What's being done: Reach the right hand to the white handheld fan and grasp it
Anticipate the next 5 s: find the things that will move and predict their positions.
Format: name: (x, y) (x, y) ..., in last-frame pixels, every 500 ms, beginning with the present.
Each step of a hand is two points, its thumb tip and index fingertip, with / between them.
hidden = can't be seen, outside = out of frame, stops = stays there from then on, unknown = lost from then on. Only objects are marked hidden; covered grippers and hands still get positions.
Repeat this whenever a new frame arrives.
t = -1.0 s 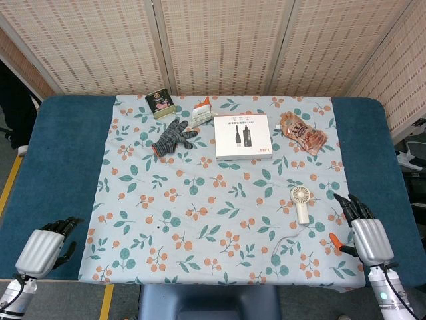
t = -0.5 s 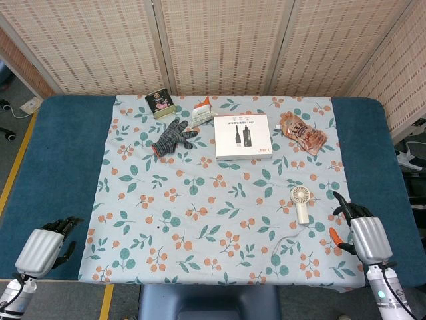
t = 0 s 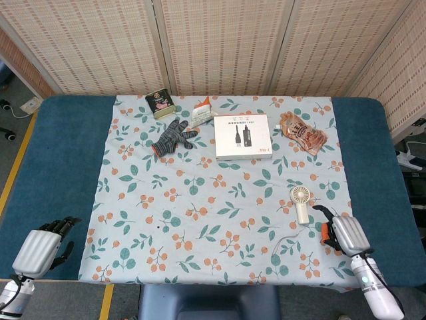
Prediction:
right robot hand: (324, 224)/(313, 207) (318, 222)/(307, 207) (317, 222)/(307, 206) (317, 221)/(307, 205) (315, 220)/(304, 204) (313, 220)/(302, 204) (312, 220)/(301, 205) (313, 221)/(302, 205) (314, 221)/(303, 205) stops

